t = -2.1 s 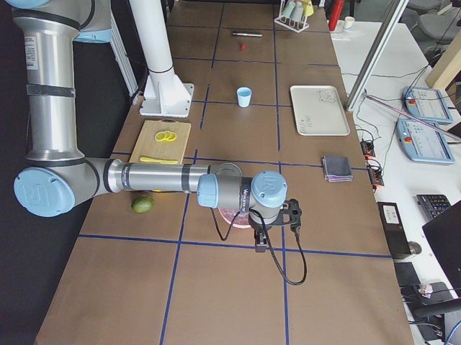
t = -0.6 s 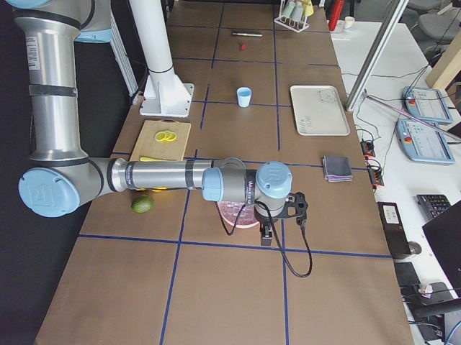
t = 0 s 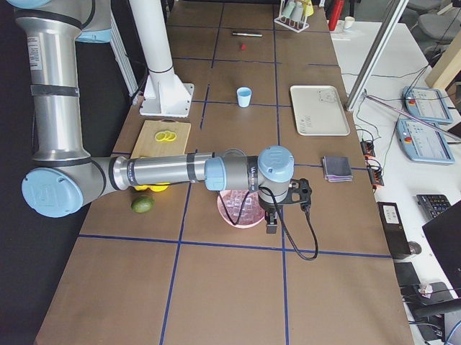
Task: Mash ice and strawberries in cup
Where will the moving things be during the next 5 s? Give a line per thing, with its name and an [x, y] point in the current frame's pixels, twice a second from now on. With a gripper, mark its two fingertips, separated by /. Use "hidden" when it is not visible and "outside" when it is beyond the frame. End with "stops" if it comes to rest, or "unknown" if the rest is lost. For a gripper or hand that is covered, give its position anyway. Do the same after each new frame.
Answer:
clear ice cube: [232, 208] [232, 208] [232, 208] [232, 208] [232, 208] [232, 208] [232, 208] [233, 203] [238, 185] [242, 168] [244, 132]
robot's right gripper: [269, 197]/[269, 222] [252, 183]/[251, 207] [238, 177]/[236, 198] [236, 186]/[233, 206] [238, 191]/[235, 210] [237, 192]/[234, 209] [237, 195]/[234, 209] [236, 199]/[234, 207] [232, 193]/[231, 199] [236, 172]/[234, 178] [264, 118]/[263, 123]

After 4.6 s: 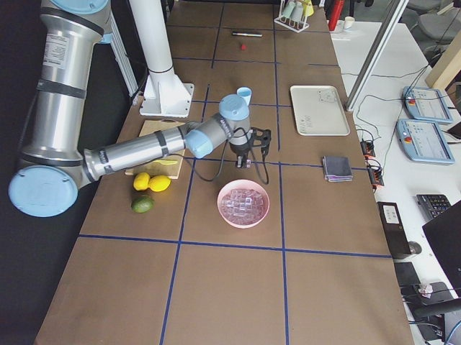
clear ice cube: [243, 165] [244, 123] [246, 84] [244, 85] [243, 85] [242, 86] [243, 87] hidden hidden hidden hidden
robot's right gripper: [244, 163]/[242, 169] [263, 108]/[263, 113] [248, 84]/[247, 88] [242, 82]/[241, 85] [242, 83]/[241, 86] [243, 86]/[242, 89] [243, 86]/[242, 89] [243, 82]/[241, 90] [245, 75]/[242, 84] [251, 82]/[249, 94] [255, 118]/[255, 134]

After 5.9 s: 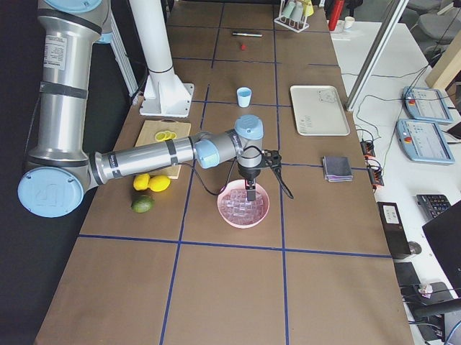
clear ice cube: [241, 210] [241, 210] [241, 210] [241, 210] [241, 210] [241, 210] [241, 210] [241, 210] [241, 210] [237, 206] [236, 195]
robot's right gripper: [249, 180]/[250, 200] [244, 191]/[244, 211] [237, 196]/[237, 215] [237, 198]/[237, 214] [238, 198]/[239, 212] [239, 199]/[239, 212] [239, 199]/[239, 212] [239, 200]/[239, 213] [239, 202]/[239, 213] [241, 204]/[242, 210] [234, 194]/[234, 199]

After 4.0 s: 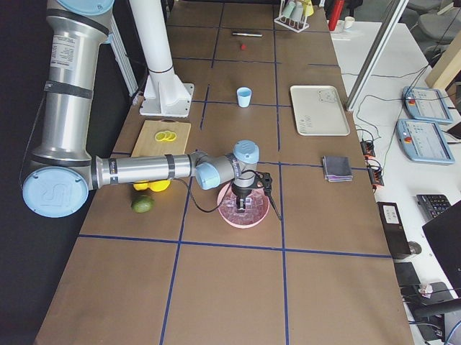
clear ice cube: [241, 210] [236, 205] [237, 192] [247, 161] [245, 133] [244, 104] [243, 87] hidden hidden hidden hidden
robot's right gripper: [239, 202]/[239, 212] [241, 204]/[241, 209] [234, 192]/[234, 197] [251, 147]/[252, 153] [250, 99]/[250, 103] [241, 86]/[241, 89] [244, 86]/[243, 89] [244, 86]/[243, 89] [244, 84]/[242, 90] [244, 79]/[242, 90] [250, 76]/[247, 88]

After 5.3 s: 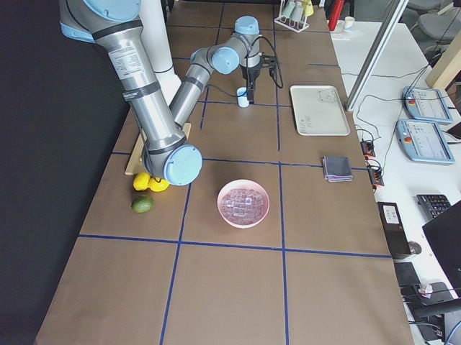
robot's right gripper: [252, 86]/[251, 101] [256, 124]/[255, 142] [260, 158]/[259, 178] [257, 182]/[255, 201] [249, 189]/[248, 208] [246, 192]/[245, 208] [245, 194]/[244, 209] [246, 194]/[245, 208] [249, 193]/[248, 207] [249, 194]/[248, 208] [249, 198]/[248, 206]

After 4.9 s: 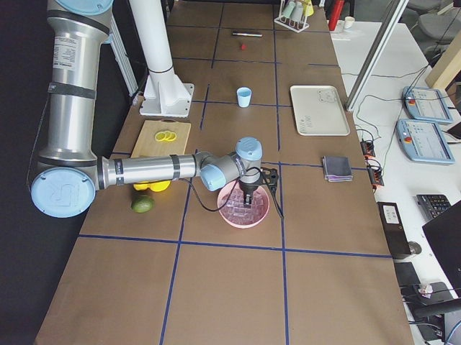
clear ice cube: [248, 206] [247, 200] [248, 163] [249, 123] [250, 86] [246, 86] [243, 86] [243, 87] hidden hidden hidden
robot's right gripper: [249, 196]/[248, 207] [248, 195]/[248, 200] [248, 162]/[247, 167] [257, 110]/[256, 115] [252, 85]/[251, 89] [245, 83]/[243, 86] [244, 85]/[243, 88] [244, 85]/[243, 88] [244, 85]/[243, 88] [246, 82]/[243, 90] [248, 75]/[244, 86]

